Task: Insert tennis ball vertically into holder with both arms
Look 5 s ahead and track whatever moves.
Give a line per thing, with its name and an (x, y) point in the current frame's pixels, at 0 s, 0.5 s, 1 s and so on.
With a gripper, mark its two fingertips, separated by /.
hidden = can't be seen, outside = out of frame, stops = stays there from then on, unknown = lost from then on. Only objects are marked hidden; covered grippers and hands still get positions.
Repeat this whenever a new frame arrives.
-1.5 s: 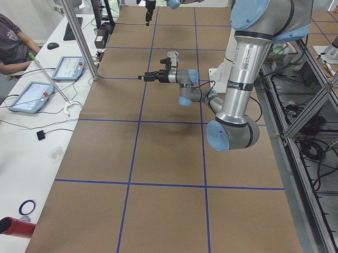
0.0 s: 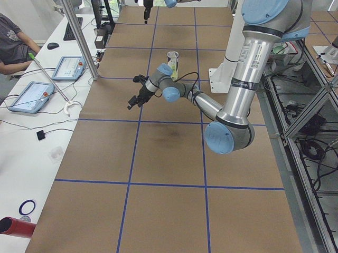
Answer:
robot's left gripper: (129, 109)/(138, 107) (126, 120)/(132, 111) (128, 140)/(129, 126) (133, 168)/(134, 151) (138, 189)/(141, 170) (144, 191)/(145, 172) (148, 192)/(149, 172) (145, 193)/(147, 173) (146, 189)/(148, 169) stops
robot's right gripper: (148, 25)/(151, 19) (150, 24)/(151, 18) (151, 20)/(152, 15) (154, 16)/(154, 11) (156, 14)/(156, 9) (157, 14)/(157, 10) (158, 15)/(158, 11) (160, 15)/(160, 11) stops

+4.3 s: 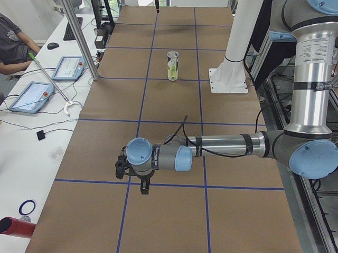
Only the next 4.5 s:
robot's left gripper: (147, 188)/(149, 169) (146, 188)/(148, 169) (145, 189)/(147, 169) (147, 190)/(149, 171) (146, 189)/(148, 170) (144, 188)/(146, 168) (145, 189)/(147, 169) (144, 188)/(147, 168) (141, 185)/(145, 166) (140, 185)/(145, 166)

